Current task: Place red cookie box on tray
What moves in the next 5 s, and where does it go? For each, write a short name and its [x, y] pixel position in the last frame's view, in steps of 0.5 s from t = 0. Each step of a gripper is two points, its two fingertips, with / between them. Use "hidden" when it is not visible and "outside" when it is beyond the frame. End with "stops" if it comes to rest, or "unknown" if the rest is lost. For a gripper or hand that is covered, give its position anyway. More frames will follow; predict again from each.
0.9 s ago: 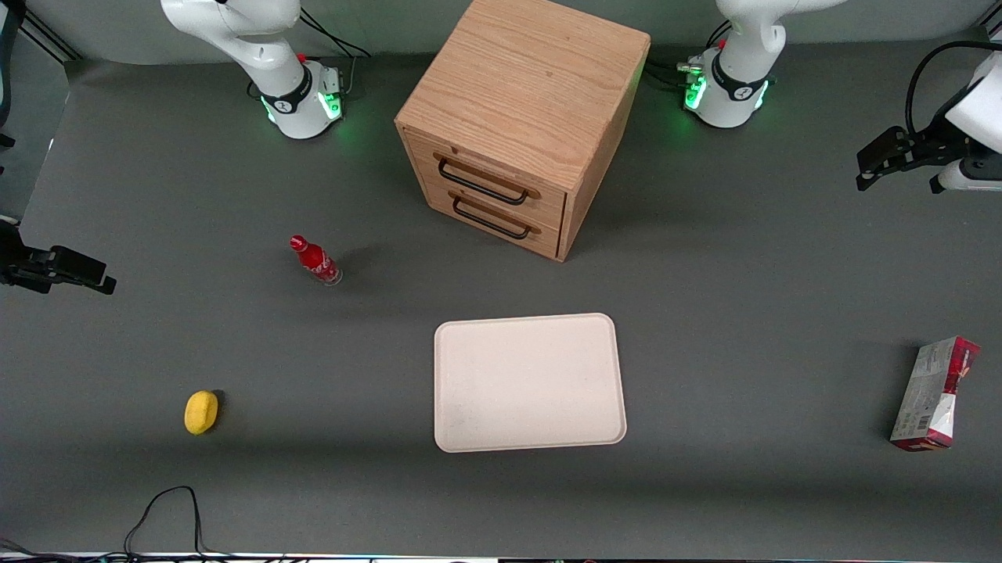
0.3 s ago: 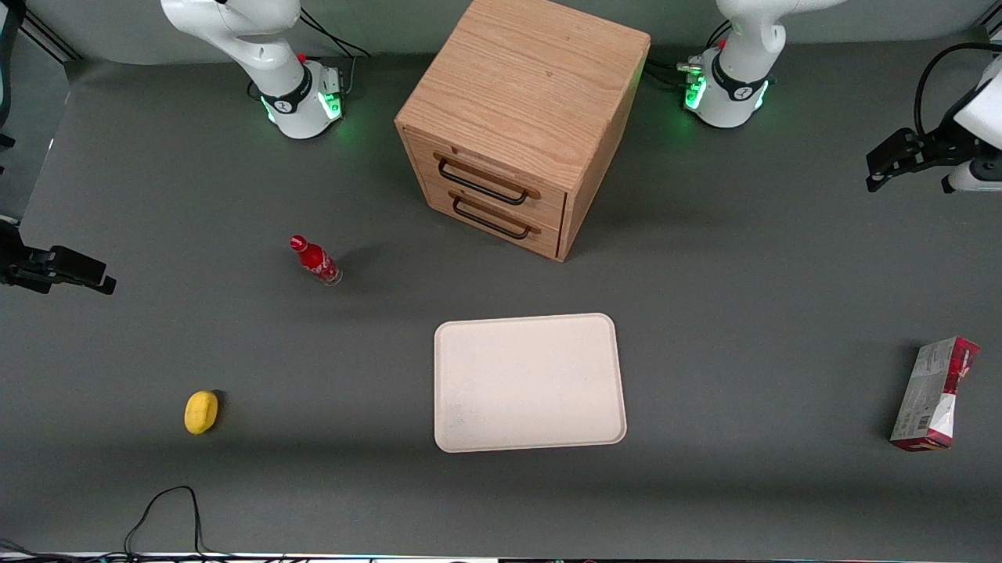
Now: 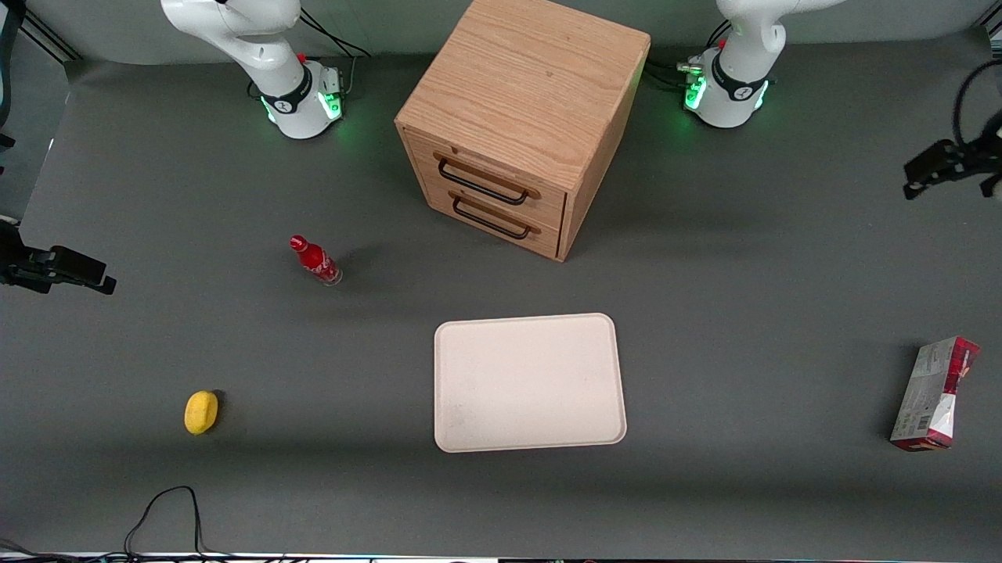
red and white cookie box: [935, 394] [935, 394] [935, 394] [935, 394] [932, 394] [914, 387] [880, 369] [819, 356] [699, 360] [628, 372] [611, 371]
gripper: [911, 195]/[983, 193] [1000, 257]/outside [1000, 319]/outside [952, 367]/outside [923, 384]/[949, 398] [941, 398]/[943, 399] [936, 368]/[938, 369] [820, 359]/[822, 359] [687, 365]/[689, 365] [621, 377]/[622, 377] [606, 373]/[608, 373]

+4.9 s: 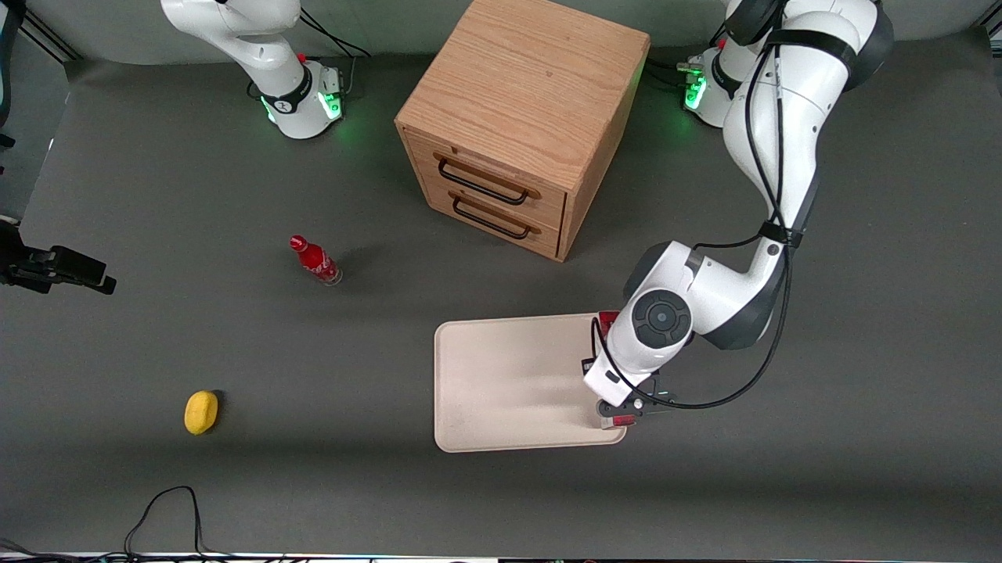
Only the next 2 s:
gripper: [610, 373]/[611, 373] [600, 377]/[618, 376] [637, 383]/[688, 375] [823, 301]/[887, 292] unknown

